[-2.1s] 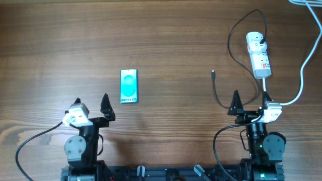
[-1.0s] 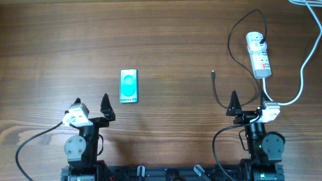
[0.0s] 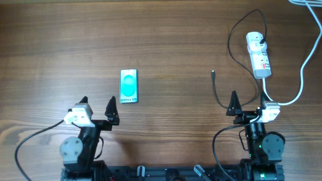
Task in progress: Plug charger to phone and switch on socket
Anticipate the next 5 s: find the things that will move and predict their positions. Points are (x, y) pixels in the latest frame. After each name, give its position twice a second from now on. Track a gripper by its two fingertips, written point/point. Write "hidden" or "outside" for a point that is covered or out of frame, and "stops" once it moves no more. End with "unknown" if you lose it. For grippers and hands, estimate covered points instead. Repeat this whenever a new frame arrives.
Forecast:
robot's left gripper: (87, 97)/(113, 97) (79, 87)/(107, 86) (92, 58)/(121, 59) (110, 66)/(134, 67) (114, 77)/(137, 76) (115, 82)/(137, 81) (121, 85)/(143, 85) (117, 88)/(139, 87) (118, 87)/(139, 86) (121, 87)/(136, 86) (121, 87)/(135, 86)

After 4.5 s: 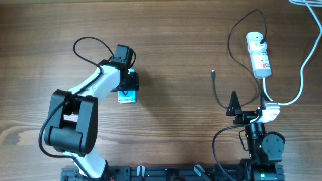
phone with turquoise screen: (127, 86) (128, 87) (130, 86) (135, 81) (140, 75) (147, 77) (155, 83) (158, 83) (156, 77) (155, 72) (155, 71)
robot's left gripper: (121, 87)/(136, 86) (121, 87)/(135, 86) (121, 85)/(135, 85) (125, 78)/(140, 76) (134, 75)/(148, 71) (142, 82)/(156, 76) (152, 90)/(165, 80) (153, 90)/(166, 80) (153, 85)/(166, 76) (149, 74)/(162, 67) (149, 73)/(162, 66)
robot's right gripper: (234, 92)/(260, 92) (234, 92)/(260, 92) (234, 92)/(260, 92) (234, 92)/(260, 92) (234, 92)/(260, 92) (234, 92)/(260, 92) (234, 92)/(260, 92) (234, 92)/(260, 92) (234, 92)/(260, 92) (234, 92)/(260, 92) (245, 87)/(242, 96)

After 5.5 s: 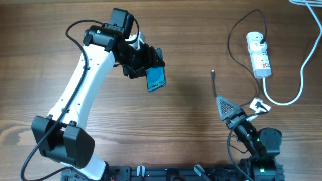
phone with turquoise screen: (155, 70) (155, 70) (154, 70) (154, 68) (155, 64) (167, 64) (173, 66) (176, 68) (178, 70) stops
robot's left gripper: (149, 73)/(162, 66) (149, 73)/(162, 66) (148, 73)/(162, 66) (144, 69)/(157, 60) (149, 66)/(162, 58) (160, 66)/(173, 57) (166, 68)/(180, 59) (169, 70)/(182, 62) (170, 71)/(184, 63) (169, 73)/(183, 65) (169, 74)/(183, 65)
robot's right gripper: (217, 97)/(222, 101) (205, 101)/(212, 107) (195, 92)/(203, 94) (171, 94)/(185, 90) (173, 84)/(184, 82) (169, 79)/(179, 78) (170, 70)/(177, 71) (173, 68)/(179, 69) (174, 68)/(178, 69) (174, 69)/(177, 69) (175, 70)/(175, 70)

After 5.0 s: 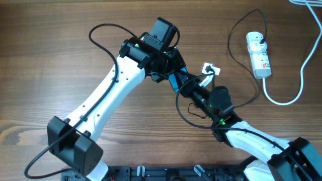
phone with turquoise screen: (177, 71) (176, 72) (172, 77) (167, 77) (162, 74) (160, 72) (160, 69) (161, 67) (163, 63) (163, 61) (147, 55)
robot's left gripper: (169, 74)/(183, 65) (167, 76)/(186, 64) (128, 69)/(149, 53) (115, 76)/(135, 58) (139, 73)/(155, 60) (140, 71)/(155, 58) (152, 66)/(164, 54) (158, 64)/(164, 56) (160, 62)/(163, 58) (161, 58)/(162, 57) (142, 49)/(143, 49)
robot's right gripper: (175, 70)/(175, 70) (173, 70)/(173, 71) (177, 76)/(177, 76) (168, 79)/(167, 80) (165, 78)/(165, 79) (160, 67)/(160, 68) (160, 64)/(160, 65) (161, 64)/(160, 65) (162, 62)/(162, 63) (163, 61)/(162, 62) (162, 63)/(161, 72)

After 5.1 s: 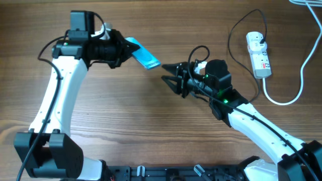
phone with turquoise screen: (142, 53) (146, 60) (150, 67) (151, 66) (151, 66) (144, 56) (140, 44) (148, 42) (151, 43) (153, 44) (153, 45)
black charger cable: (242, 64) (242, 64) (242, 64) (242, 64) (242, 64) (233, 65) (222, 66) (215, 65) (213, 64) stops
robot's left gripper: (138, 49)/(138, 48) (128, 63)/(128, 63) (150, 63)/(150, 62) (150, 62)/(150, 61) (150, 62)/(150, 61) (148, 55)/(149, 55) (138, 35)/(138, 35) (152, 35)/(152, 35) (152, 37)/(152, 37) (161, 40)/(161, 40) (161, 40)/(161, 40)
robot's right gripper: (163, 67)/(163, 76) (180, 76)/(193, 80) (213, 68)/(223, 71) (210, 75)/(218, 77) (214, 77)/(215, 77) (204, 81)/(205, 81) (176, 86)/(177, 86) (166, 91)/(166, 91) (163, 82)/(163, 82) stops

